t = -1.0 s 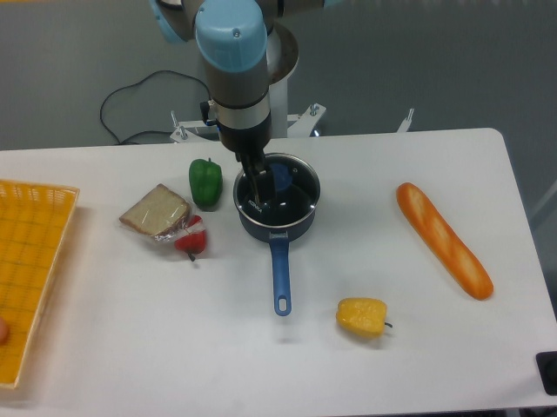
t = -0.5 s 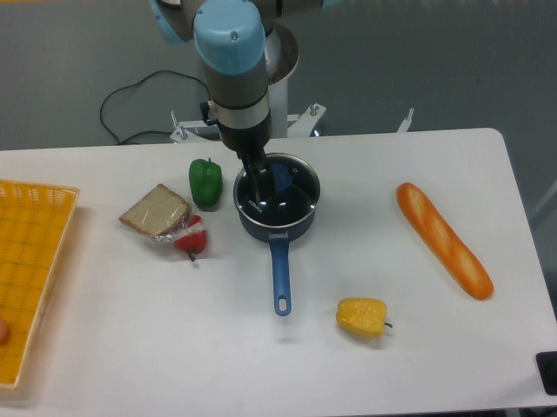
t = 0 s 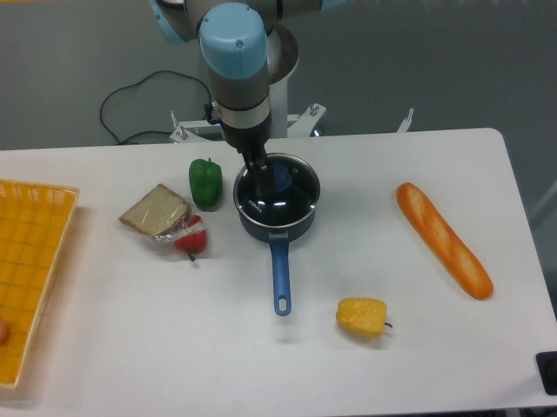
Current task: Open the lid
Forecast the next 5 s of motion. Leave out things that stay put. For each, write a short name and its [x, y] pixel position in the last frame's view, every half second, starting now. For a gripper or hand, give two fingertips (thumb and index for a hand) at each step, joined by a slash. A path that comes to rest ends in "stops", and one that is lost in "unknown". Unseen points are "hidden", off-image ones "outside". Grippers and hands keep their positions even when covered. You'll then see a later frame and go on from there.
yellow bell pepper: [362, 317] [362, 317] [293, 326] [196, 334] [172, 329] [148, 324] stops
human hand: outside [298, 415]/[321, 387] [278, 339]/[312, 313] [196, 364]/[234, 329] outside outside outside outside outside outside outside
gripper: [263, 191]/[244, 152] [262, 187]/[244, 149] [267, 188]/[250, 149] [266, 189]/[253, 148] [265, 184]/[251, 144] [265, 186]/[251, 146] [268, 187]/[255, 148] [277, 193]/[262, 155] stops

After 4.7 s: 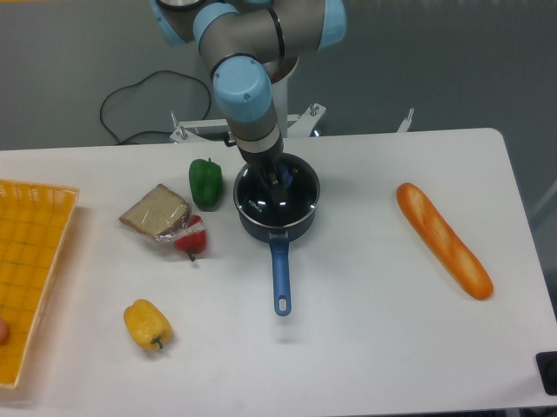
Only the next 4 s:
glass lid with blue knob: [277, 189] [277, 189] [277, 189] [277, 190] [278, 192] [280, 193] [279, 195] [275, 200] [272, 203]
gripper: [279, 195]/[265, 157] [280, 196]/[266, 158] [283, 197]/[268, 159] [281, 197]/[268, 165] [281, 194]/[271, 170] [283, 194]/[274, 170] [284, 198]/[274, 173] [280, 202]/[269, 177] [277, 203]/[265, 178]

